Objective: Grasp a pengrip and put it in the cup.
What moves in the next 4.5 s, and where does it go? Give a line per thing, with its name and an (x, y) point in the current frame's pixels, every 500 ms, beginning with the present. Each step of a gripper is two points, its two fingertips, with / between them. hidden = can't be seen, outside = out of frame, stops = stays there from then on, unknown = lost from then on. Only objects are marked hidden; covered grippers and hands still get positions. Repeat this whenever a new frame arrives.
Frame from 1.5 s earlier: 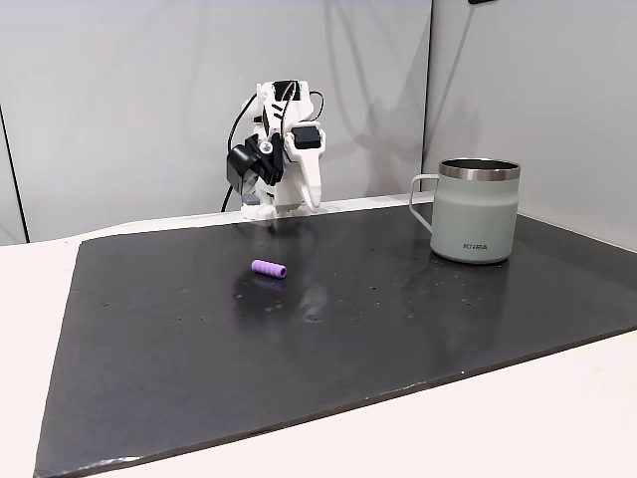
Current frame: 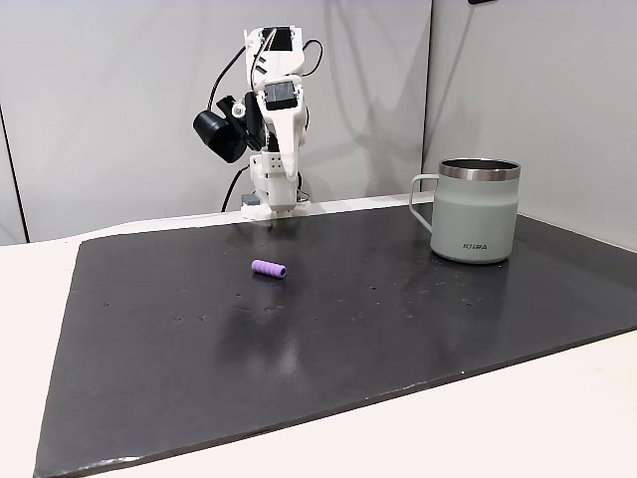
purple pen grip: (269, 269) (269, 269) (269, 269) (269, 269) (274, 267) (286, 241) (336, 192) (411, 139) (455, 144) (472, 160)
white robot gripper: (291, 176)/(292, 180) (276, 203)/(282, 204) (261, 233)/(278, 227) (255, 264)/(278, 250) (261, 273)/(275, 261) (273, 246)/(283, 237) (328, 197)/(329, 191) (410, 142)/(397, 141) (457, 147)/(442, 147) (480, 153)/(459, 159)

